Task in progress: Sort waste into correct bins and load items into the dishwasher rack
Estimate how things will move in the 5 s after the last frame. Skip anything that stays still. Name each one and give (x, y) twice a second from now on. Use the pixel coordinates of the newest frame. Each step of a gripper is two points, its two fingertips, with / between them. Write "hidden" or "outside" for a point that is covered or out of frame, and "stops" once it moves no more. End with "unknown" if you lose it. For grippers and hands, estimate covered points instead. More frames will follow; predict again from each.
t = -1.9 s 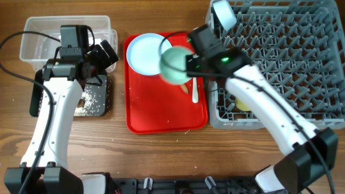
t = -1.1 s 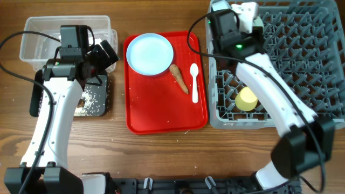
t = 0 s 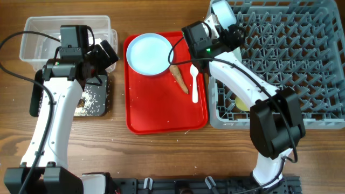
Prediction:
light blue plate: (150, 54) (150, 54) (150, 54) (150, 54) (150, 54) (152, 54) (173, 36) (222, 23) (250, 39) (254, 46) (255, 46)
robot's right gripper: (228, 43)/(245, 30) (211, 40)/(235, 26) (174, 24)/(192, 21) (167, 50)/(180, 50) (170, 55)/(176, 56) (173, 55)/(173, 55) (192, 23)/(192, 23) (262, 4)/(262, 4) (283, 17)/(283, 16) (262, 30)/(285, 17) (223, 23)/(255, 12)

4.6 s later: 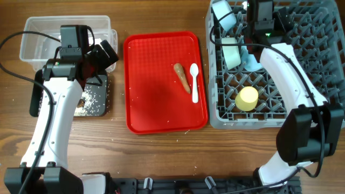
white spoon: (195, 82) (195, 82) (195, 82) (195, 82) (195, 82) (194, 82) (209, 78) (249, 69) (279, 69) (266, 85) (264, 85)
robot's right gripper: (260, 30)/(288, 17) (203, 27)/(233, 17) (188, 63)/(205, 62) (187, 80)/(199, 79) (191, 83)/(201, 82) (194, 83)/(196, 83) (194, 82)/(194, 82) (214, 60)/(214, 60) (289, 65)/(290, 65) (276, 61)/(285, 87) (254, 45)/(280, 58)

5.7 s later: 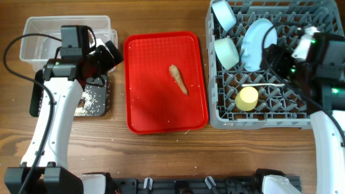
carrot: (178, 79) (178, 79) (180, 79) (181, 80) (148, 80) (93, 79) (75, 86) stops
robot's left gripper: (99, 69)/(121, 53) (155, 68)/(178, 57) (167, 70)/(190, 64) (178, 75)/(185, 74) (168, 72)/(172, 71) (91, 71)/(93, 69) (66, 87)/(67, 84) (67, 98)/(74, 79) (62, 92)/(71, 71) (57, 84)/(72, 59) (57, 84)/(72, 59)
robot's right gripper: (264, 52)/(293, 62) (265, 59)/(293, 68) (264, 60)/(292, 70) (265, 58)/(292, 69) (264, 57)/(292, 68) (265, 55)/(292, 66) (265, 55)/(292, 66) (265, 55)/(292, 65) (265, 54)/(293, 63) (272, 58)/(306, 61) (277, 61)/(309, 69)

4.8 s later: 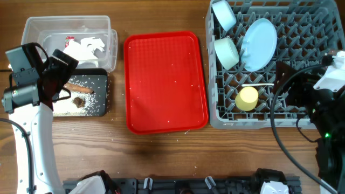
robot's left gripper: (57, 84)/(72, 59) (58, 84)/(72, 59) (58, 84)/(73, 59) (58, 84)/(73, 59) (58, 84)/(73, 59) (58, 84)/(73, 59) (73, 85)/(93, 64) (78, 89)/(104, 82) (81, 96)/(108, 93) (83, 98)/(111, 97) (85, 101)/(113, 99)
robot's right gripper: (278, 63)/(313, 68) (278, 47)/(311, 54) (257, 84)/(286, 84) (253, 95)/(281, 95) (251, 97)/(278, 99) stops

